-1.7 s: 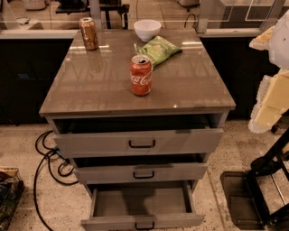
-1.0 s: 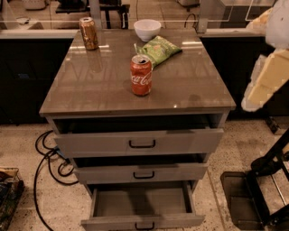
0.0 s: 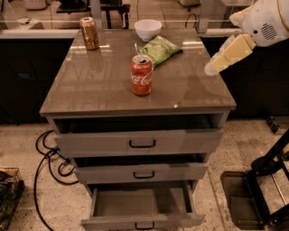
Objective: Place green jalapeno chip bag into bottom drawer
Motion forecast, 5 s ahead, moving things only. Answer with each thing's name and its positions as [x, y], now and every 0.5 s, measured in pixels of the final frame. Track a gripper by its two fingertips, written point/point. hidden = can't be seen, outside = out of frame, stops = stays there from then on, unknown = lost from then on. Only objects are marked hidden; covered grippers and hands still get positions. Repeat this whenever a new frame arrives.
green jalapeno chip bag: [157, 51] [157, 51] [157, 51] [157, 51] [157, 51] [157, 51] [156, 51] [151, 50] [142, 49] [136, 49] [135, 49]
robot gripper: [208, 71]/[231, 19] [202, 64]/[231, 18] [197, 62]/[228, 19] [175, 58]/[203, 23] [161, 56]/[188, 28] [153, 56]/[179, 32] [148, 58]/[172, 36] [143, 60]/[162, 41] [141, 59]/[151, 47] [140, 58]/[143, 52] [140, 58]/[142, 54]

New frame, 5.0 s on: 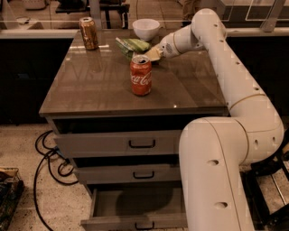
green jalapeno chip bag: [135, 49] [135, 49] [135, 49] [135, 49] [135, 49] [135, 49] [135, 49] [135, 49] [136, 44] [138, 38] [140, 39]
robot gripper: [140, 58]/[142, 54] [140, 58]/[142, 54] [140, 58]/[142, 54] [140, 58]/[142, 54] [140, 58]/[142, 54] [140, 58]/[142, 54] [140, 58]/[142, 54] [140, 58]/[142, 54] [142, 53]/[144, 48] [145, 47]/[146, 43] [147, 47]/[148, 43]

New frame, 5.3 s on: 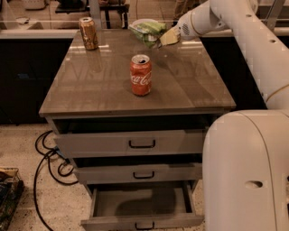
green jalapeno chip bag: [149, 33] [176, 23] [202, 15] [212, 37] [219, 63] [222, 88] [227, 107] [219, 120] [216, 129] [218, 134] [218, 138]
robot gripper: [157, 42]/[158, 38] [183, 33]/[185, 29] [209, 28]/[210, 23] [219, 50]/[220, 45] [226, 76]/[227, 70] [232, 99]/[232, 94] [238, 116]/[238, 111] [228, 127]/[228, 122] [224, 137]/[224, 133] [223, 146]/[224, 141] [223, 153]/[223, 148]

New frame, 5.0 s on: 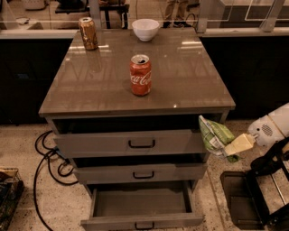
green jalapeno chip bag: [218, 138] [216, 144] [215, 171] [213, 192] [197, 197] [189, 194] [186, 194] [177, 196] [167, 199] [156, 198] [150, 195]
robot gripper: [223, 153]/[223, 148] [224, 157]/[223, 152] [227, 174]/[226, 170] [224, 193]/[223, 190] [208, 201]/[207, 197] [198, 199]/[198, 195] [195, 201]/[196, 198] [185, 203]/[186, 200] [173, 208]/[174, 204] [161, 207]/[162, 203] [155, 202]/[156, 199]

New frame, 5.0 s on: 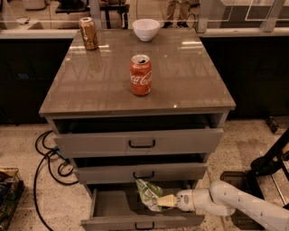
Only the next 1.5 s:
green jalapeno chip bag: [150, 195] [148, 196] [145, 197] [146, 199]
robot gripper: [155, 202]/[156, 199] [152, 203]/[153, 199] [149, 203]/[150, 200] [149, 204]/[151, 197]

